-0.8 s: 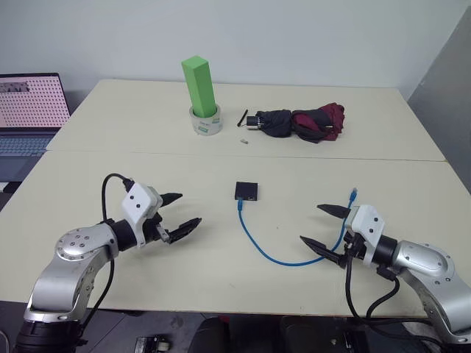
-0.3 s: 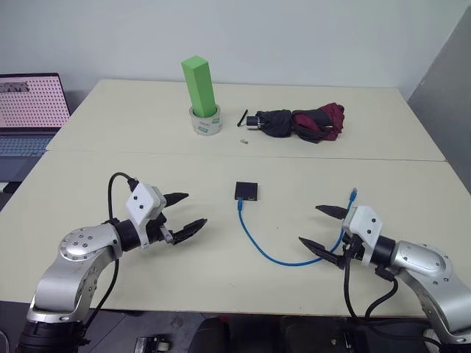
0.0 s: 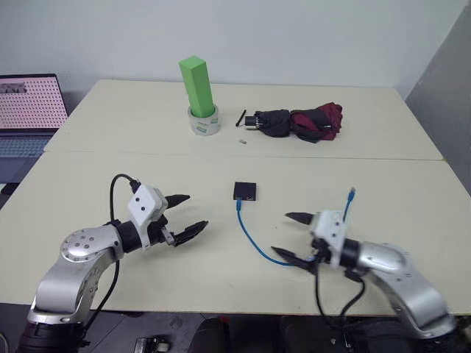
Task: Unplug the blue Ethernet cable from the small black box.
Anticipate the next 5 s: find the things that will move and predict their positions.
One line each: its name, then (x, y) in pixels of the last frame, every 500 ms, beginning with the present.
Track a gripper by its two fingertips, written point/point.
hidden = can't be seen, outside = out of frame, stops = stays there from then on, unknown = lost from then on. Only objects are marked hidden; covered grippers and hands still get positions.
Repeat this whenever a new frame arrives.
small black box: (247, 191) (247, 191) (246, 191) (257, 200) (273, 213) (272, 213) (267, 207) (248, 213) (243, 209) (241, 209) (242, 217)
blue Ethernet cable: (298, 238) (298, 238) (306, 235) (328, 232) (355, 231) (355, 232) (355, 226) (345, 218) (341, 217) (341, 217) (336, 213)
left gripper: (191, 196)/(208, 221) (194, 218)/(204, 250) (200, 210)/(210, 242) (208, 205)/(218, 237) (217, 208)/(225, 242) (218, 215)/(225, 249) (219, 207)/(230, 235) (235, 199)/(246, 218) (238, 201)/(246, 215) (240, 206)/(244, 213) (241, 215)/(244, 221)
right gripper: (285, 215)/(271, 247) (249, 218)/(233, 245) (254, 221)/(247, 232) (279, 228)/(276, 232) (301, 229)/(296, 238) (285, 217)/(278, 227) (280, 213)/(277, 218) (263, 211)/(264, 219) (258, 208)/(261, 216) (257, 208)/(259, 216) (269, 199)/(267, 217)

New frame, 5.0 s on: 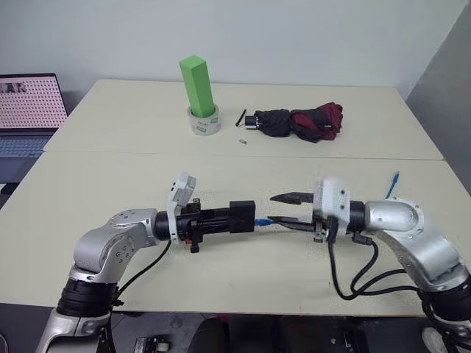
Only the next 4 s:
small black box: (242, 217) (246, 213) (244, 214) (243, 216) (240, 218) (218, 199) (197, 180) (182, 170) (178, 171)
blue Ethernet cable: (336, 213) (339, 211) (343, 214) (348, 217) (354, 217) (364, 214) (375, 210) (380, 208) (378, 207)
left gripper: (241, 215)/(244, 221) (245, 210)/(247, 218) (243, 211)/(246, 220) (242, 213)/(245, 222) (239, 215)/(242, 224) (217, 196)/(222, 203) (194, 177)/(203, 183) (178, 168)/(190, 174) (169, 177)/(189, 183)
right gripper: (269, 199)/(267, 217) (263, 212)/(261, 227) (269, 213)/(267, 225) (275, 214)/(274, 223) (283, 209)/(282, 213) (276, 195)/(271, 207) (269, 182)/(260, 200) (264, 174)/(253, 197) (263, 176)/(252, 199)

